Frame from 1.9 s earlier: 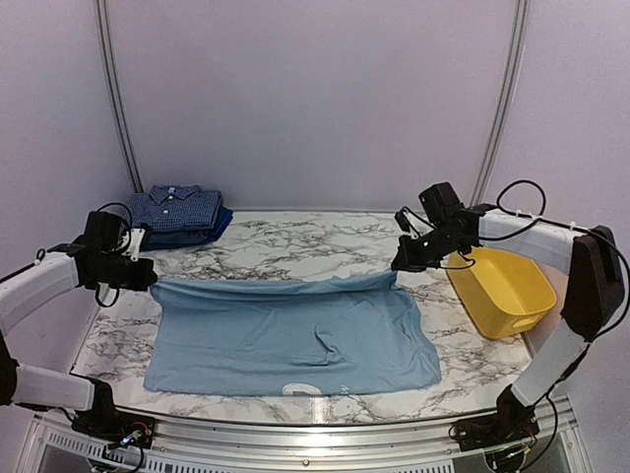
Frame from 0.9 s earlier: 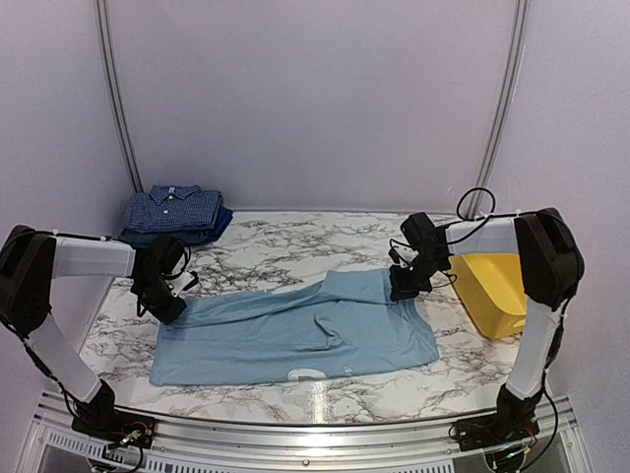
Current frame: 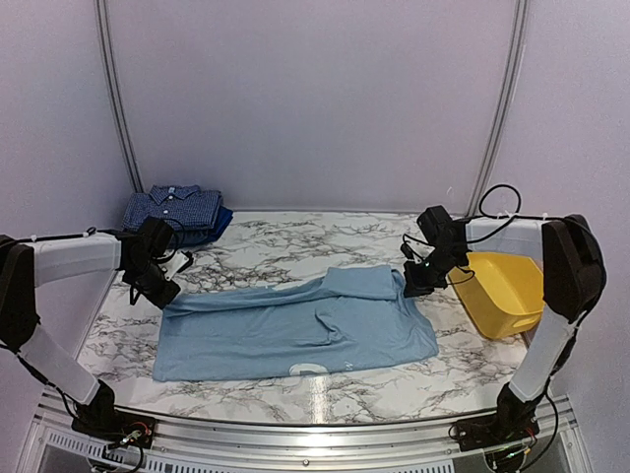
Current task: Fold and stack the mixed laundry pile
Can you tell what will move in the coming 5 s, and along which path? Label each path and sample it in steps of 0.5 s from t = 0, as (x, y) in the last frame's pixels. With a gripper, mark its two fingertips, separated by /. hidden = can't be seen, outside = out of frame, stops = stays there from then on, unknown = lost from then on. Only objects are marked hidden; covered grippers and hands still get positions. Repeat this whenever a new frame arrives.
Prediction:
light blue t-shirt: (296, 330) (296, 330) (296, 330) (296, 330) (294, 326) (292, 320) (289, 312) (292, 321) (295, 327) stops
robot's left gripper: (167, 298)/(167, 298) (167, 299)/(167, 299) (167, 299)/(167, 299) (168, 300)/(168, 300) (163, 294)/(163, 294) (165, 273)/(165, 273) (168, 249)/(168, 249) (165, 275)/(165, 275) (161, 289)/(162, 289) (144, 272)/(165, 290) (196, 201)/(224, 207)
robot's right gripper: (404, 294)/(404, 294) (389, 275)/(399, 276) (388, 288)/(394, 288) (390, 295)/(391, 295) (395, 280)/(395, 280) (395, 268)/(395, 268) (385, 238)/(385, 238) (395, 273)/(395, 273) (398, 287)/(398, 287) (392, 286)/(405, 287) (387, 247)/(400, 249)

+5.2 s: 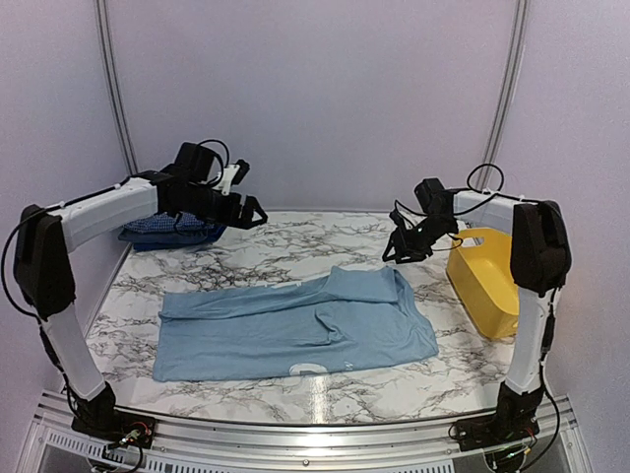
robot's left gripper: (237, 215)/(264, 219) (286, 233)/(314, 236) (273, 238)/(302, 244) (257, 249)/(286, 256) (252, 247)/(282, 255) (246, 244)/(276, 252) (232, 242)/(263, 251) (220, 247)/(251, 256) (201, 255)/(232, 256) (161, 296)/(191, 281) (154, 292)/(182, 275)
robot's right gripper: (384, 259)/(396, 261) (386, 267)/(390, 268) (391, 268)/(391, 268) (401, 335)/(401, 335) (380, 286)/(388, 287) (361, 299)/(371, 300) (354, 304)/(354, 304) (325, 335)/(329, 335) (334, 302)/(343, 302) (385, 291)/(397, 293) (388, 271)/(399, 274)

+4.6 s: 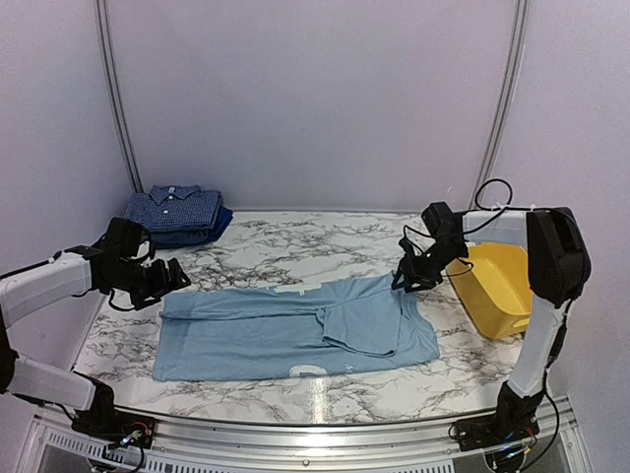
robot's left gripper: (160, 297)/(189, 282) (155, 291)/(183, 273) (150, 309)/(173, 295) (171, 298)/(171, 298) (154, 284)/(170, 272) (144, 299)/(159, 284) (143, 307)/(160, 290) (146, 312)/(163, 296) (146, 312)/(164, 296) (158, 304)/(174, 291) (179, 279)/(195, 268)
robot's right gripper: (393, 287)/(404, 290) (386, 274)/(397, 277) (393, 282)/(393, 282) (393, 280)/(393, 280) (391, 259)/(402, 264) (337, 274)/(349, 273) (314, 311)/(328, 305) (319, 320)/(324, 316) (324, 315)/(324, 315) (328, 334)/(335, 329) (354, 265)/(366, 265)

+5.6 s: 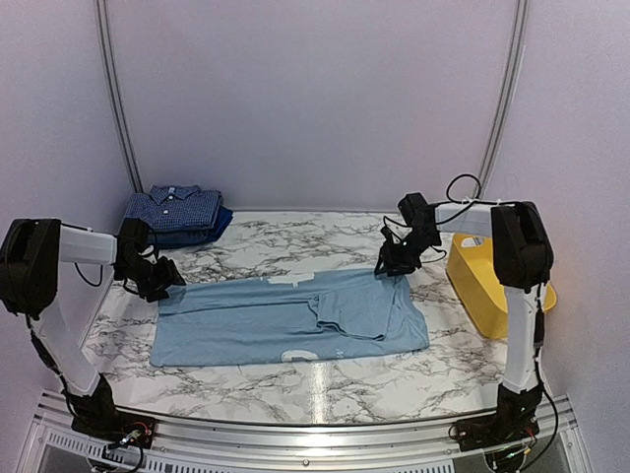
light blue t-shirt: (290, 319) (292, 304) (291, 301) (289, 301) (288, 303) (288, 305) (295, 307) (307, 310) stops
robot's left gripper: (167, 295)/(184, 283) (177, 266)/(196, 259) (193, 281)/(205, 283) (191, 312)/(196, 313) (206, 342)/(216, 342) (238, 295)/(238, 295) (241, 328)/(241, 328) (279, 351)/(279, 351) (238, 267)/(278, 280) (222, 327)/(250, 328) (237, 395)/(251, 395)
robot's right gripper: (378, 273)/(390, 275) (363, 232)/(376, 233) (356, 271)/(369, 272) (355, 266)/(366, 267) (351, 244)/(364, 243) (343, 254)/(353, 254) (343, 270)/(351, 269) (331, 254)/(340, 252) (338, 186)/(366, 185) (352, 263)/(374, 270) (382, 381)/(399, 383)

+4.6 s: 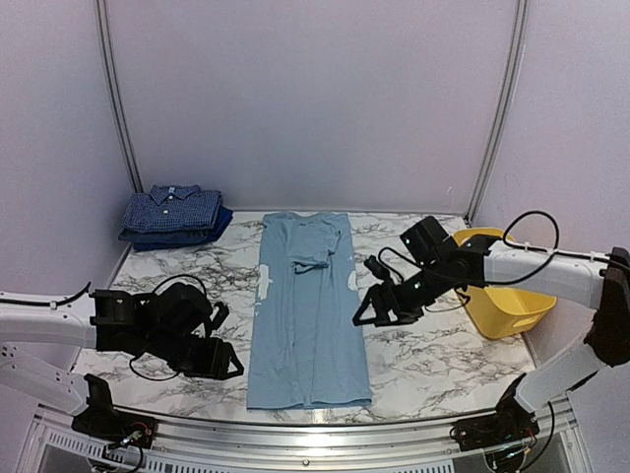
light blue t-shirt: (308, 310) (308, 310) (308, 310) (308, 310) (309, 313) (308, 296) (308, 279) (308, 273) stops
robot's left gripper: (222, 369)/(243, 370) (242, 399)/(255, 398) (244, 406)/(254, 404) (254, 407)/(262, 407) (263, 408)/(263, 408) (262, 340)/(262, 340) (266, 281)/(266, 281) (268, 264)/(268, 264) (246, 263)/(265, 257) (264, 273)/(275, 270) (273, 262)/(281, 258)
robot's right gripper: (355, 320)/(376, 322) (376, 383)/(391, 385) (365, 387)/(377, 389) (364, 397)/(368, 398) (368, 403)/(368, 403) (359, 332)/(359, 332) (354, 276)/(354, 276) (349, 261)/(349, 261) (353, 258)/(365, 264) (336, 268)/(344, 271) (342, 261)/(348, 265)

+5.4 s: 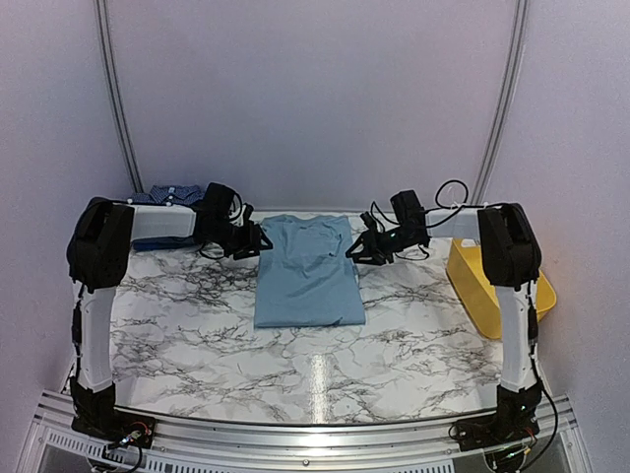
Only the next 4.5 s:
light blue t-shirt: (308, 273) (308, 273) (308, 273) (308, 273) (308, 279) (309, 288) (307, 308) (306, 305) (305, 303) (304, 322)
robot's left gripper: (260, 253)/(272, 247) (301, 303)/(313, 296) (279, 325)/(289, 317) (250, 326)/(258, 321) (250, 328)/(257, 325) (255, 328)/(255, 328) (249, 366)/(249, 366) (241, 329)/(241, 329) (255, 289)/(255, 289) (254, 321)/(254, 321)
robot's right gripper: (347, 255)/(353, 260) (318, 300)/(323, 306) (334, 320)/(339, 325) (365, 310)/(371, 313) (357, 320)/(363, 322) (361, 322)/(361, 322) (369, 359)/(369, 359) (362, 318)/(362, 318) (352, 281)/(352, 281) (355, 316)/(355, 316)

